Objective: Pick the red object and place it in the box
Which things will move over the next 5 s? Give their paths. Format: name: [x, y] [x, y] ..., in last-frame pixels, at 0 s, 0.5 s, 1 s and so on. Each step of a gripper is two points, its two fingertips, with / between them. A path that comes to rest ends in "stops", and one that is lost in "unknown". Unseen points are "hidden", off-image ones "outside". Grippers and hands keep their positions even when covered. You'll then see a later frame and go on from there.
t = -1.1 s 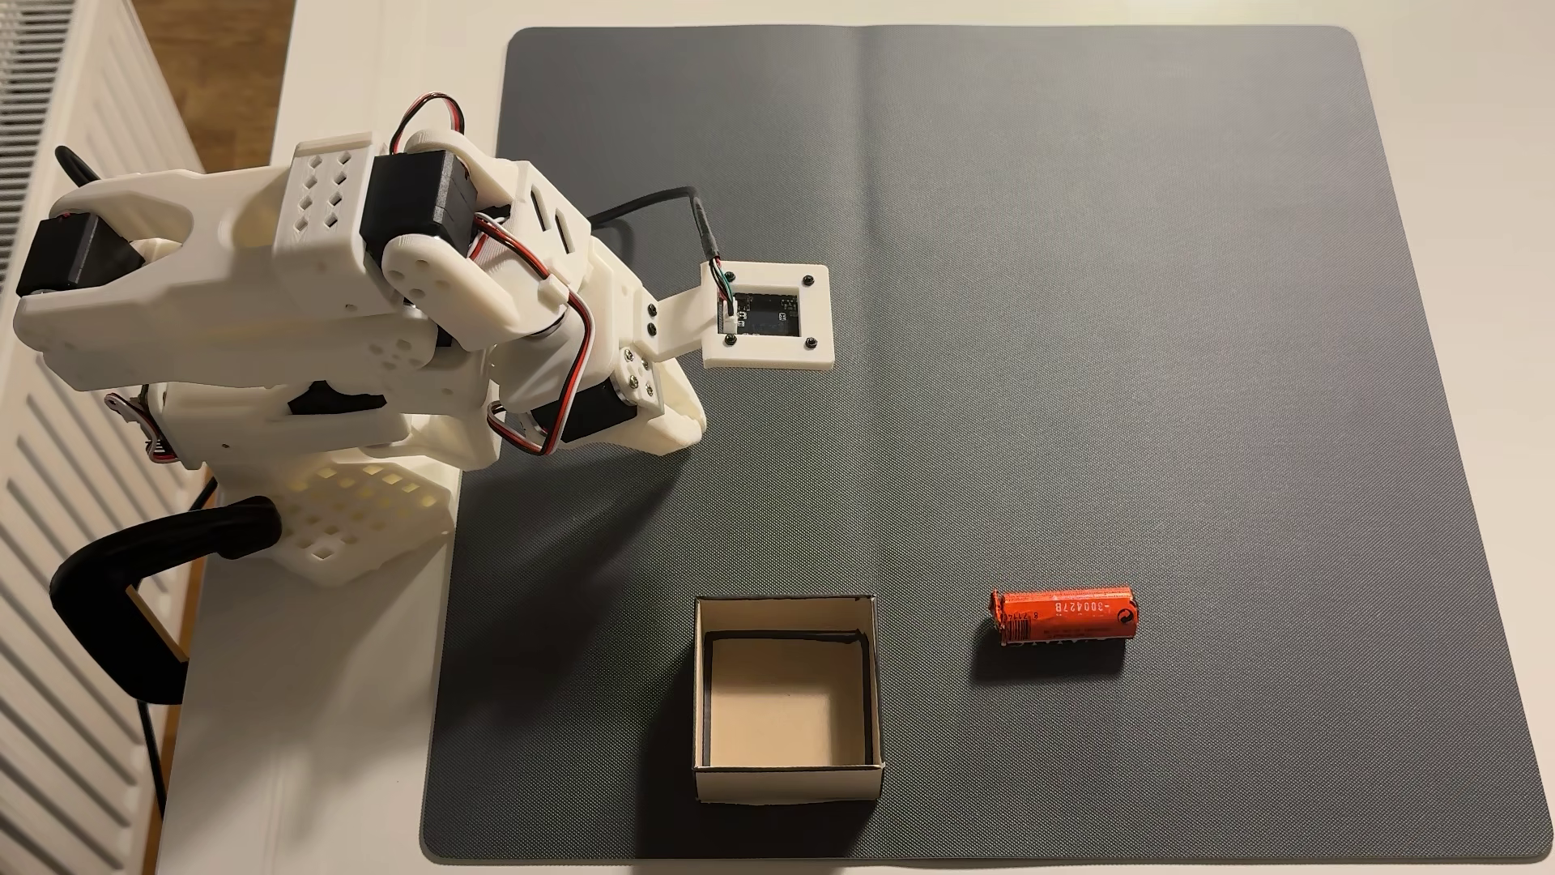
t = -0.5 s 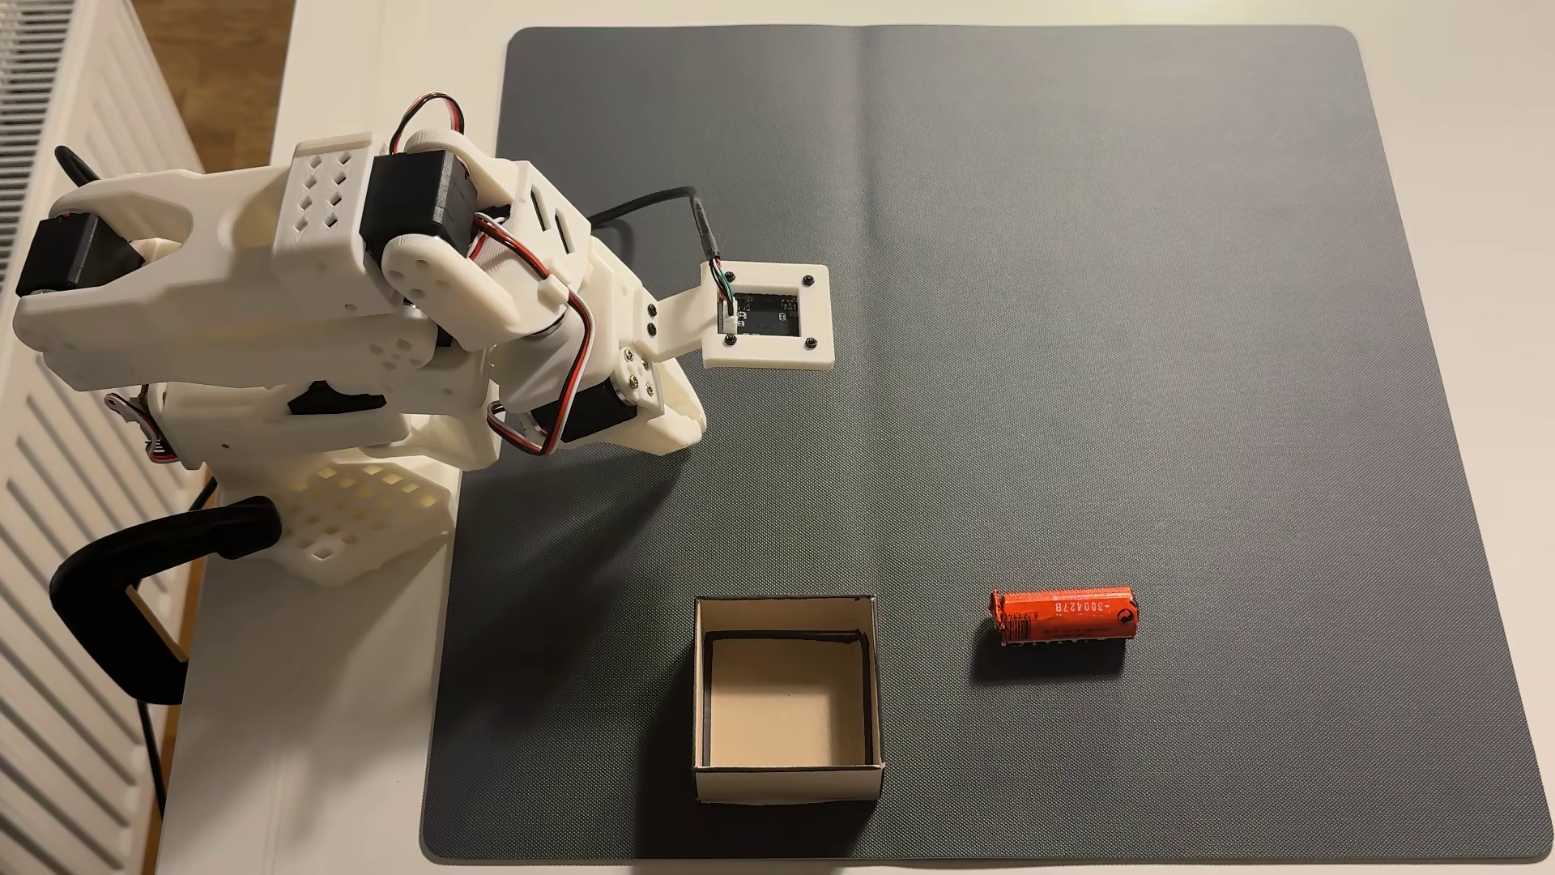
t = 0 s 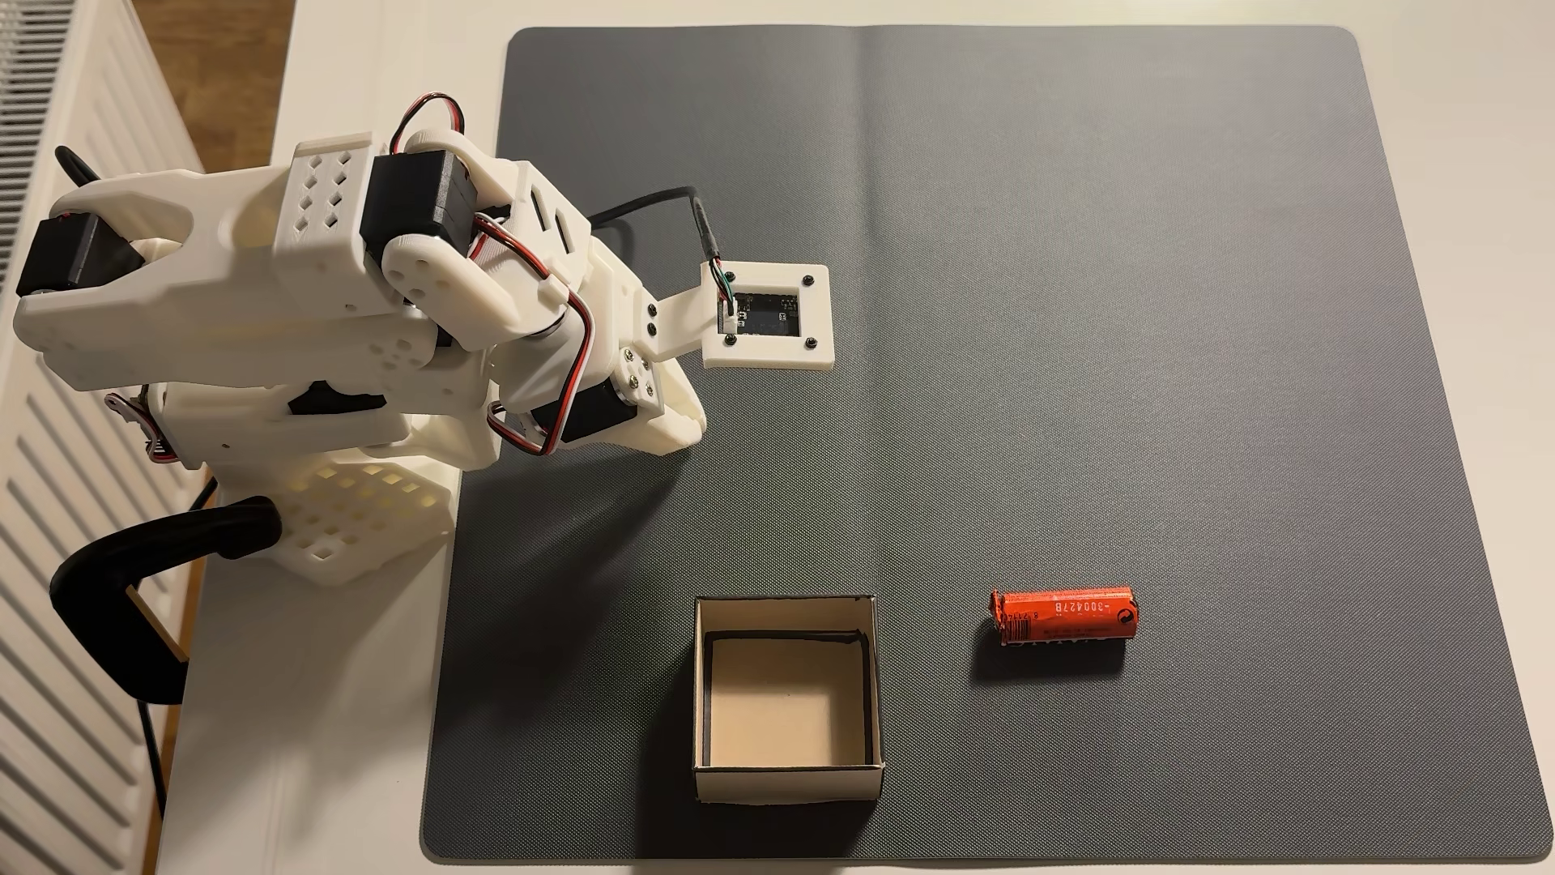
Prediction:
red cylindrical battery: [1062, 615] [1062, 615] [1062, 615] [1062, 615] [1062, 615] [1065, 624] [1072, 647] [1074, 664] [1070, 623] [1069, 483] [924, 536]
gripper: [722, 471]/[722, 471] [723, 470]/[723, 470] [809, 407]/[809, 407] [962, 470]/[962, 470] [1053, 587]/[1067, 508] [1050, 682]/[1068, 602] [1071, 676]/[1090, 597] [1074, 670]/[1090, 599] [1072, 669]/[1077, 642] [1085, 541]/[1088, 512] [922, 626]/[930, 598]

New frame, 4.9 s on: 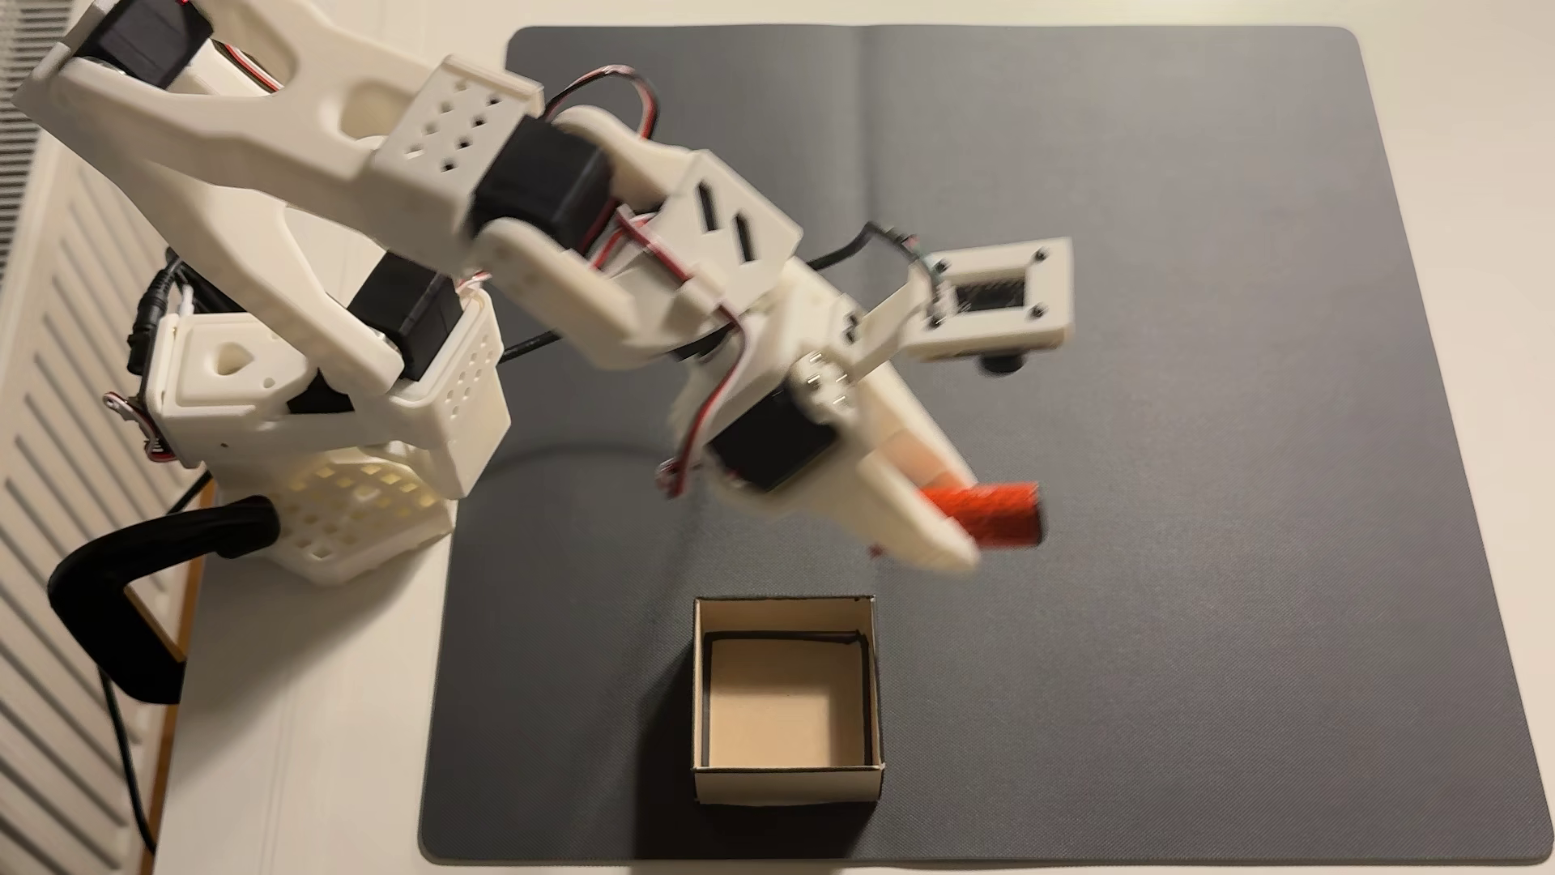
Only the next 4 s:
red cylindrical battery: [957, 515] [792, 620] [799, 608] [787, 713] [785, 734] stops
gripper: [973, 592]/[979, 563] [825, 672]/[838, 646] [829, 659]/[844, 630] [833, 659]/[862, 601] [877, 580]/[902, 522] [891, 393]/[892, 393] [830, 430]/[830, 430] [741, 476]/[741, 476] [720, 478]/[720, 478]

